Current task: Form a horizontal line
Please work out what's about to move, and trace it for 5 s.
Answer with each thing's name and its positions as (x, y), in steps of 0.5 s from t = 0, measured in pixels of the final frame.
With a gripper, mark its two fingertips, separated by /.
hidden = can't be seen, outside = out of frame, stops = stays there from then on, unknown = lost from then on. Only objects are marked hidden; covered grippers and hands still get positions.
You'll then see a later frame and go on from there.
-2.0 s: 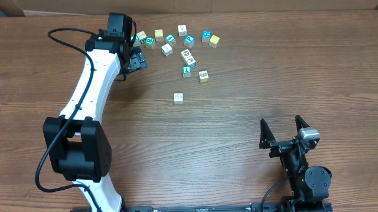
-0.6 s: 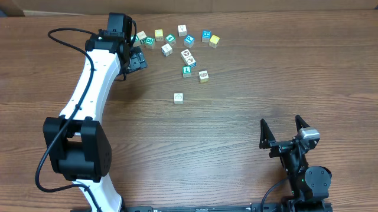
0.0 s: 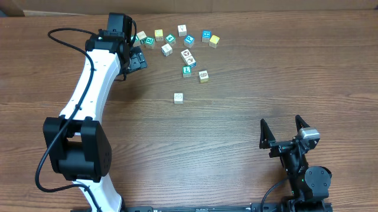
robot's right gripper: (264, 120)/(295, 116) (264, 120)/(295, 116) (265, 120)/(295, 115) (257, 124)/(283, 118) (275, 119)/(305, 111) (278, 85)/(309, 83) (255, 68)/(283, 75) (253, 65)/(279, 71) (258, 68)/(272, 71) (244, 70)/(263, 73) (218, 74)/(236, 73)

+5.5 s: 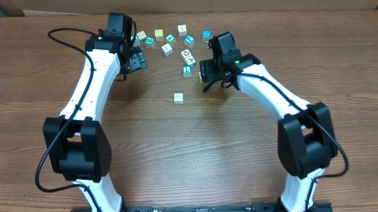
robot's right gripper: (202, 71)/(222, 67) (201, 75)/(214, 72) (203, 75)/(212, 73) (203, 75)/(211, 73) (204, 75)/(211, 73) (205, 76)/(211, 75) (209, 76)/(215, 75) (199, 89)/(205, 88) (197, 94)/(202, 93) (196, 94)/(201, 93) (194, 97)/(202, 95)

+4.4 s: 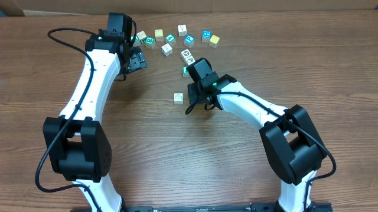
wooden block with yellow side: hidden hidden hidden (197, 97) (197, 97) (195, 98) (192, 98) (189, 99) stops
robot's right gripper: (196, 94)/(201, 93) (195, 96)/(202, 95) (191, 90)/(202, 89) (209, 86)/(212, 86) (206, 94)/(206, 94) (199, 99)/(199, 99) (199, 99)/(199, 99) (197, 99)/(197, 99) (194, 98)/(194, 98) (199, 103)/(199, 103) (192, 115)/(192, 115)

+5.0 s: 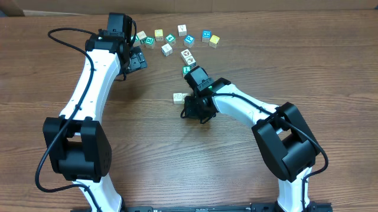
robot's right gripper: (192, 115)/(192, 115) (189, 109)/(189, 109) (189, 107)/(189, 107) (189, 106)/(189, 106) (195, 107)/(195, 107) (200, 99)/(201, 100) (197, 101)/(197, 101) stops

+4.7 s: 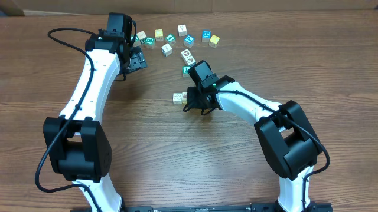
robot's right gripper: (194, 102)/(194, 102) (199, 99)/(199, 99) (193, 78)/(193, 78) (190, 84)/(190, 84) (188, 83)/(188, 83) (186, 85)/(186, 85) (186, 87)/(186, 87) (186, 82)/(186, 82) (182, 56)/(182, 56) (187, 83)/(187, 83) (186, 83)/(186, 83)

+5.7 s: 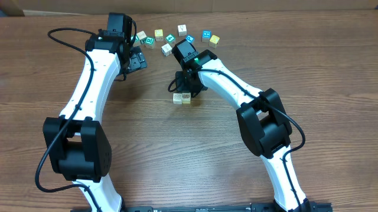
robot's right gripper: (186, 89)/(186, 89) (186, 90)/(186, 90) (190, 84)/(190, 84) (212, 77)/(226, 79) (221, 70)/(246, 75) stops

